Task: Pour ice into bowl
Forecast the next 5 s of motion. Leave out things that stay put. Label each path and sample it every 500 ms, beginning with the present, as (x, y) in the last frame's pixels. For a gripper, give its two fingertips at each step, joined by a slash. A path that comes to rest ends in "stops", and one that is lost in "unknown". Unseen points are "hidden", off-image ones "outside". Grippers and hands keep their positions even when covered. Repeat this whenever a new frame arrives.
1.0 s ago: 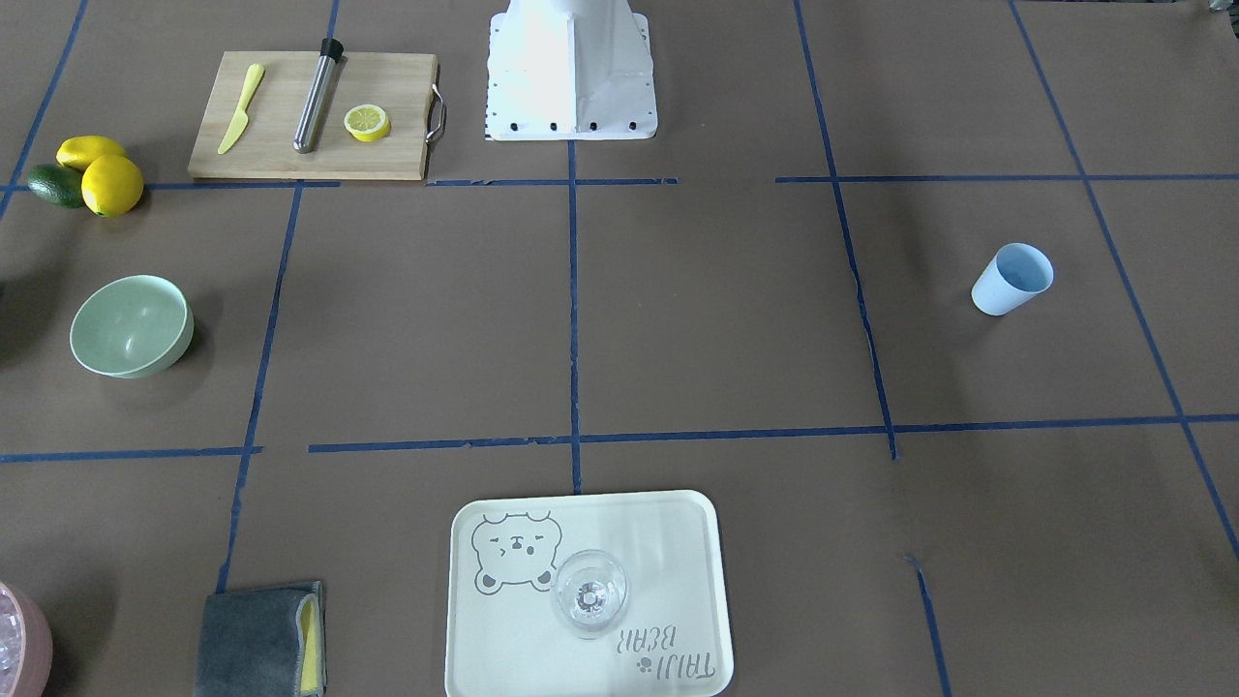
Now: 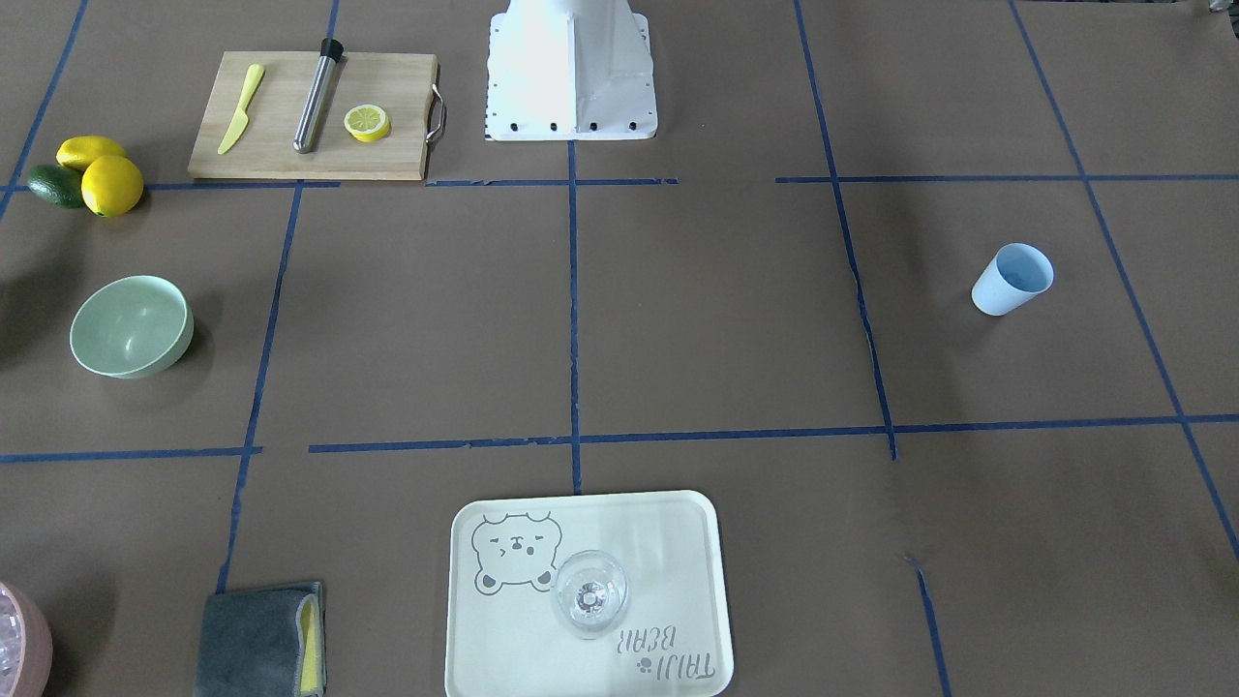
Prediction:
pale green bowl: (132, 325) (132, 325) (132, 325) (132, 325) (137, 325) (144, 324) (188, 293) (315, 269) (450, 250) (602, 244) (661, 257)
robot's left gripper: outside outside outside outside outside outside outside (1189, 190)/(1120, 175) (1126, 195)/(1062, 185) (1069, 209)/(1008, 204) (1040, 210)/(980, 206)
robot's right gripper: outside outside (42, 329)/outside (114, 328)/(50, 332) (121, 334)/(76, 337) (111, 337)/(107, 337) (136, 302)/(133, 302) (237, 272)/(234, 272) (439, 242)/(436, 241) (581, 224)/(578, 224) (629, 272)/(627, 272)

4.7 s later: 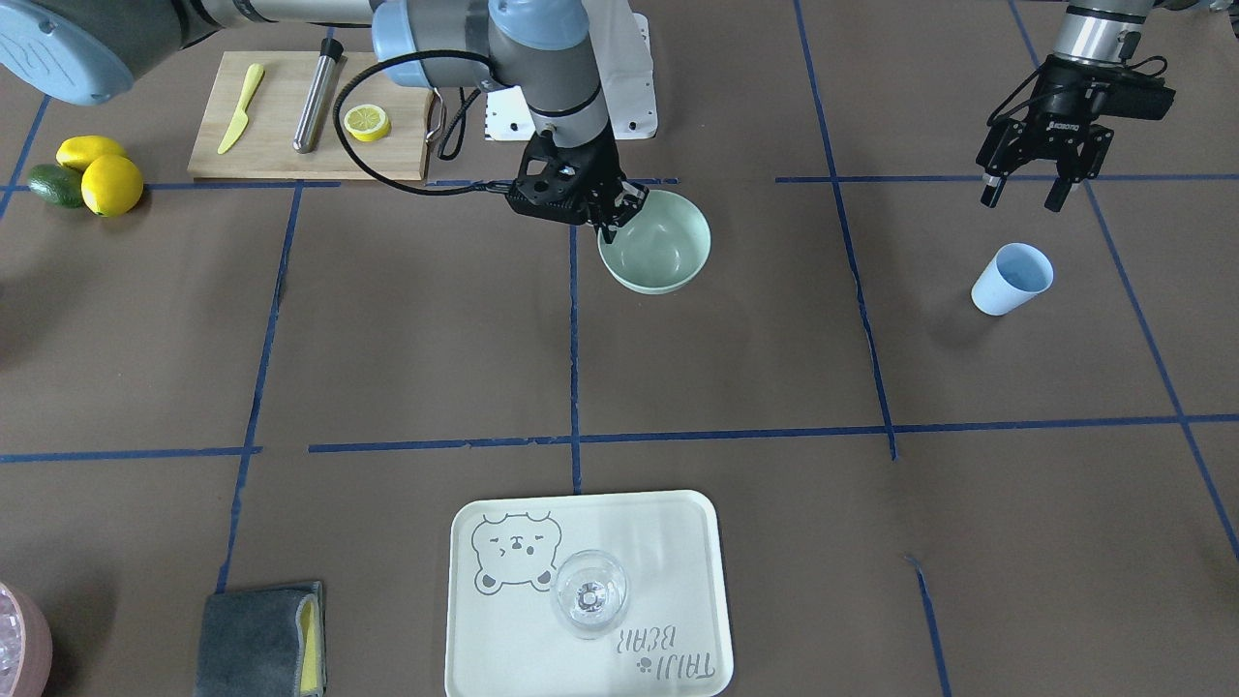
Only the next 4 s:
pale green bowl: (654, 242) (664, 265) (675, 289) (679, 300) stops
robot's left gripper: (1051, 210)/(990, 207) (1037, 210)/(977, 206) (1037, 213)/(975, 213) (1031, 220)/(971, 223) (1048, 230)/(990, 237) (1049, 247)/(992, 255) (1054, 255)/(996, 263) (1045, 271)/(987, 279) (1032, 282)/(974, 290)
robot's right gripper: (608, 240)/(605, 240) (633, 283)/(630, 283) (655, 288)/(629, 283) (671, 285)/(604, 272) (612, 266)/(536, 256) (549, 275)/(472, 266) (538, 279)/(461, 270) stops

